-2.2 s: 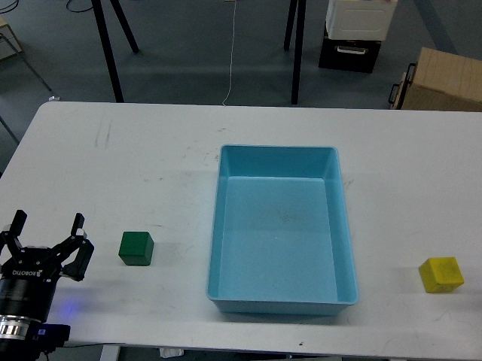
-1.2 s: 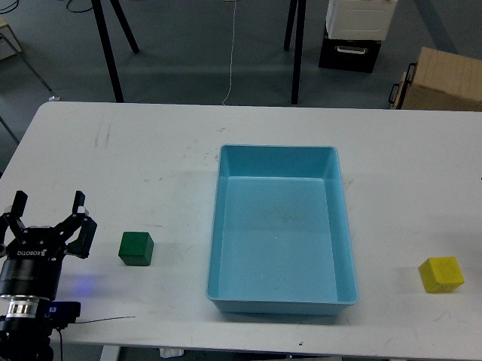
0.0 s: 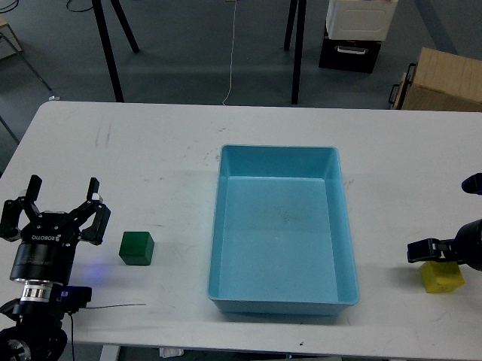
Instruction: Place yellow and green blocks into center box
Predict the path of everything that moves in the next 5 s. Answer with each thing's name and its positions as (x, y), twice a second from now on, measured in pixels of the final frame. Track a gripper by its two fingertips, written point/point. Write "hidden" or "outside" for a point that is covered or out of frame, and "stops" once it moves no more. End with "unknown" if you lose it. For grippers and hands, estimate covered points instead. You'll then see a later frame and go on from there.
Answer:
yellow block: (441, 275) (438, 271) (389, 240) (309, 214) (280, 236) (270, 244) stops
robot's left gripper: (43, 177)/(97, 180) (43, 178)/(97, 182) (52, 177)/(105, 183) (53, 178)/(106, 184) (54, 175)/(107, 181) (56, 173)/(108, 180) (66, 169)/(117, 176) (68, 171)/(120, 179) (57, 173)/(109, 180) outside/(39, 159) outside
robot's right gripper: (411, 257)/(456, 260) (428, 275)/(428, 275) (384, 190)/(384, 190) (298, 215)/(298, 215) (257, 228)/(297, 213) (268, 165)/(312, 166) (330, 1)/(332, 59) outside outside outside outside

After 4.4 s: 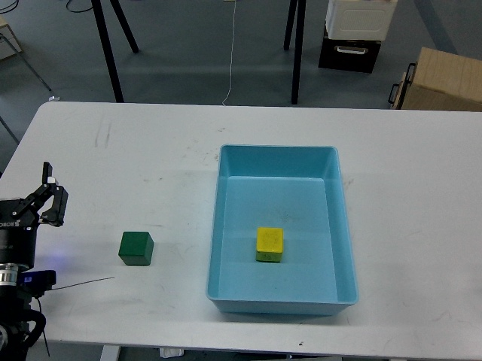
green block: (136, 248) (136, 248) (136, 248) (136, 248) (136, 248) (136, 248) (136, 248) (135, 238) (163, 198) (276, 234) (277, 225)
robot's left gripper: outside/(47, 163) outside outside/(101, 48) (236, 112)/(204, 129) (176, 220)/(140, 210) (148, 242)/(114, 227) (150, 245)/(117, 231) (132, 246)/(131, 246) (169, 178)/(169, 178) (278, 234)/(278, 234) (283, 227)/(273, 218)

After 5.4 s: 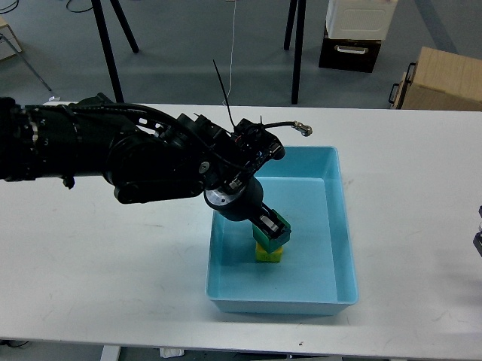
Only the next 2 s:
robot's left gripper: (285, 232)/(261, 213) (313, 215)/(284, 195) (333, 11)/(309, 49) outside (13, 105)/(80, 126)
robot's right gripper: outside outside outside outside outside/(470, 207)

